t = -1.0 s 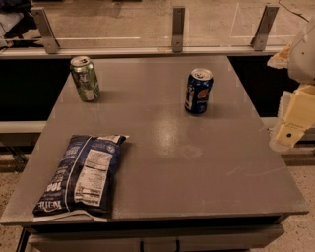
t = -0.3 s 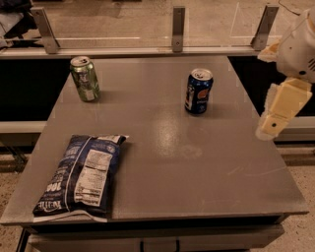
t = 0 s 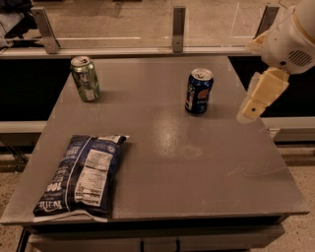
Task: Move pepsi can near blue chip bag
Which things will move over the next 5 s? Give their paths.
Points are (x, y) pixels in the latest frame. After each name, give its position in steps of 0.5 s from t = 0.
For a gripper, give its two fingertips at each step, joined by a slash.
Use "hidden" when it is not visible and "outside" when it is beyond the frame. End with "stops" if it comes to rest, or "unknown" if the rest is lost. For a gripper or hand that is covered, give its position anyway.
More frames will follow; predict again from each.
blue pepsi can: (199, 92) (199, 92) (199, 92) (195, 93) (186, 91) (168, 91) (145, 100) (133, 109) (134, 113) stops
robot gripper with yellow fingers: (242, 119)/(247, 48) (215, 105)/(227, 50) (193, 99)/(208, 61) (187, 92)/(193, 73) (178, 89)/(183, 70) (160, 90)/(165, 68) (138, 100)/(140, 76) (126, 109)/(126, 84) (127, 114)/(127, 89) (128, 116)/(127, 90) (130, 121)/(127, 88)

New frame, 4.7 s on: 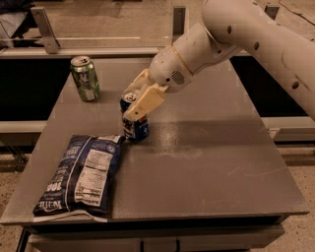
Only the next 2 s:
robot gripper with yellow fingers: (128, 116)/(127, 91) (131, 124)/(127, 87) (147, 127)/(137, 76) (168, 129)/(156, 62) (187, 131)/(180, 52)

